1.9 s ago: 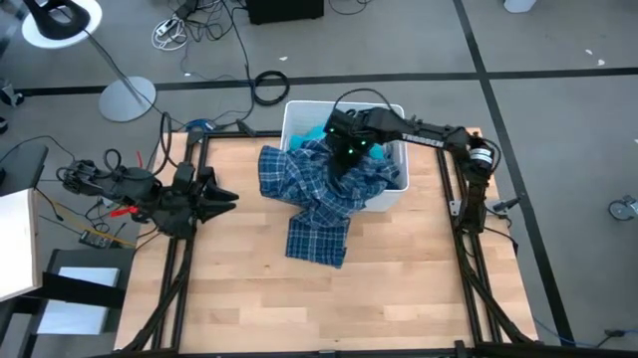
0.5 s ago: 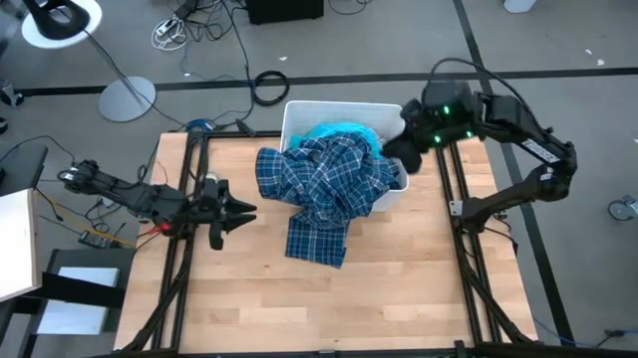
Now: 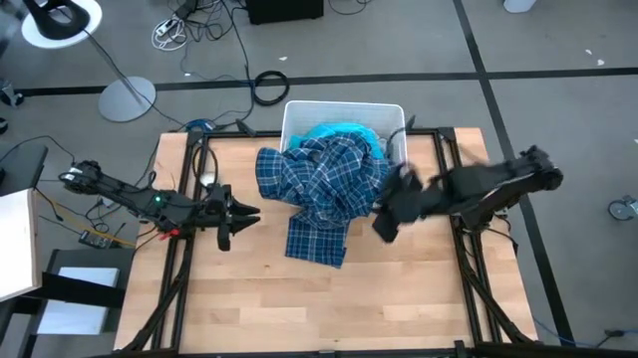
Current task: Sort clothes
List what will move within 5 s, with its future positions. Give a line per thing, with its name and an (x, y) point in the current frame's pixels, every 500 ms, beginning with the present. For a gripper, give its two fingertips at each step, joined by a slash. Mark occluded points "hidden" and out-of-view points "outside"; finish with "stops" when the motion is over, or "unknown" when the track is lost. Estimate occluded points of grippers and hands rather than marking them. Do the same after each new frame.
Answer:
blue plaid shirt: (324, 190) (324, 190) (323, 189) (313, 179) (322, 163) (323, 169) (323, 168) (324, 162) stops
robot's left gripper: (260, 211)/(261, 218) (260, 224)/(259, 232) (259, 232)/(257, 238) (259, 230)/(257, 237) (260, 227)/(258, 234) (260, 224)/(259, 232) (259, 227)/(257, 234) (259, 225)/(258, 232) (260, 225)/(258, 232) (260, 225)/(259, 232) (265, 205)/(269, 211)
robot's right gripper: (372, 208)/(376, 202) (330, 239)/(335, 233) (318, 218)/(319, 218) (315, 141)/(315, 141) (333, 112)/(333, 112) (329, 176)/(329, 176) (328, 160)/(330, 159) (344, 126)/(351, 122) (339, 176)/(344, 170) (365, 208)/(370, 202) (392, 245)/(398, 240)

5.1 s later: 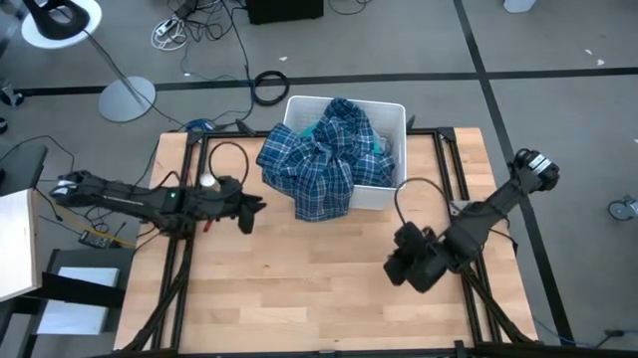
blue plaid shirt: (324, 162) (330, 162) (337, 163) (343, 163) stops
white plastic bin: (344, 152) (348, 152) (353, 152) (357, 152) stops
robot's left gripper: (263, 200)/(267, 205) (261, 172)/(267, 177) (283, 173)/(286, 178) (301, 156)/(301, 157) (314, 139)/(314, 139) (278, 143)/(281, 147) (276, 183)/(279, 188) (276, 178)/(279, 183) (284, 191)/(285, 196) (288, 190)/(288, 194) (293, 182)/(293, 182)
robot's right gripper: (389, 255)/(395, 250) (389, 263)/(393, 258) (393, 260)/(397, 254) (392, 253)/(396, 248) (390, 249)/(394, 244) (389, 251)/(393, 245) (387, 251)/(391, 246) (384, 251)/(388, 248) (379, 244)/(384, 242) (377, 240)/(382, 238) (376, 237)/(380, 235)

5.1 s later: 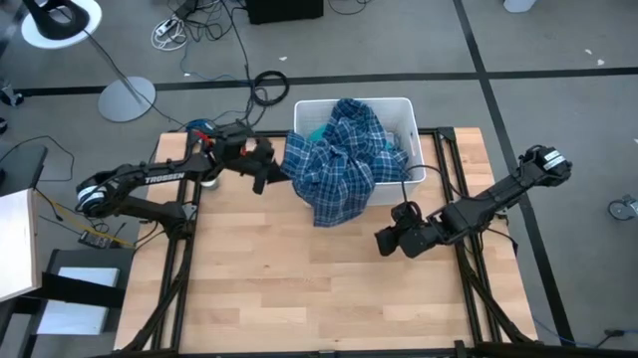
robot's left gripper: (295, 178)/(295, 178) (315, 136)/(315, 136) (353, 142)/(353, 142) (348, 150)/(348, 151) (353, 137)/(354, 140) (331, 128)/(333, 131) (298, 153)/(299, 155) (269, 181)/(270, 182) (265, 184)/(266, 186) stops
robot's right gripper: (375, 235)/(380, 233) (369, 226)/(374, 224) (362, 221)/(367, 218) (362, 222)/(366, 219) (365, 223)/(370, 219) (374, 232)/(379, 228) (367, 218)/(372, 213) (348, 213)/(350, 211) (332, 192)/(332, 192) (340, 173)/(340, 173) (379, 205)/(380, 204)

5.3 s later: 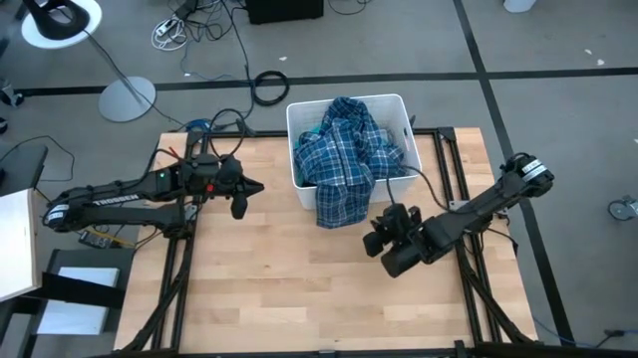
blue plaid shirt: (346, 160) (346, 160) (345, 160) (340, 158) (341, 156) (341, 155) (341, 155) (341, 155) (341, 155) (339, 153) (341, 146)
robot's right gripper: (372, 221)/(377, 218) (358, 218)/(367, 213) (347, 207)/(351, 205) (331, 193)/(332, 193) (327, 132)/(327, 132) (355, 127)/(355, 127) (389, 188)/(389, 188) (359, 218)/(365, 215) (357, 211)/(365, 206) (325, 218)/(326, 217) (319, 147)/(319, 147)

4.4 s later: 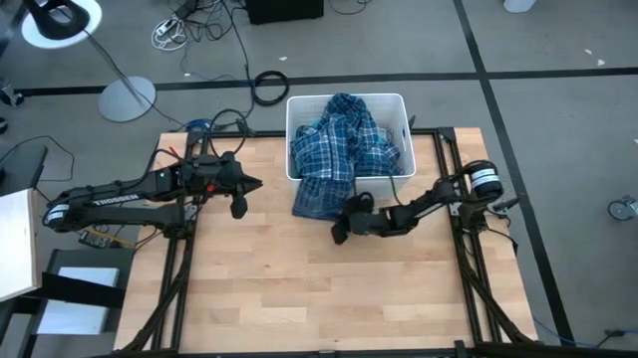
robot's left gripper: (262, 182)/(263, 184) (264, 179)/(265, 182) (265, 178)/(266, 180) (264, 179)/(265, 181) (263, 181)/(264, 183) (269, 172)/(269, 174) (272, 187)/(273, 189) (262, 204)/(262, 207) (242, 202)/(242, 205) (248, 210)/(247, 213) (249, 211)/(248, 214)
robot's right gripper: (334, 216)/(337, 214) (314, 169)/(314, 169) (330, 125)/(330, 125) (329, 162)/(330, 162) (333, 141)/(338, 136) (353, 129)/(359, 122) (374, 165)/(377, 157) (384, 185)/(386, 176) (382, 198)/(383, 189) (393, 192)/(393, 184) (393, 194)/(393, 185)

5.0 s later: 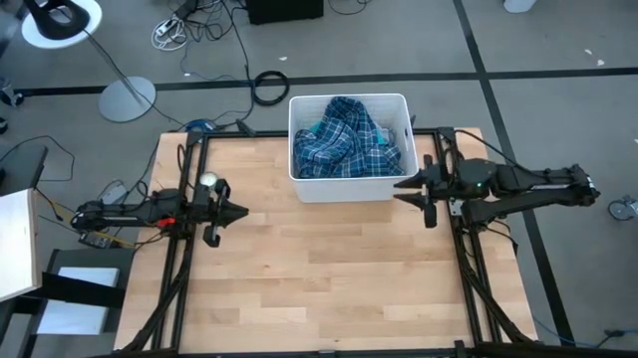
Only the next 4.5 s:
robot's right gripper: (393, 194)/(393, 185) (394, 209)/(393, 201) stops

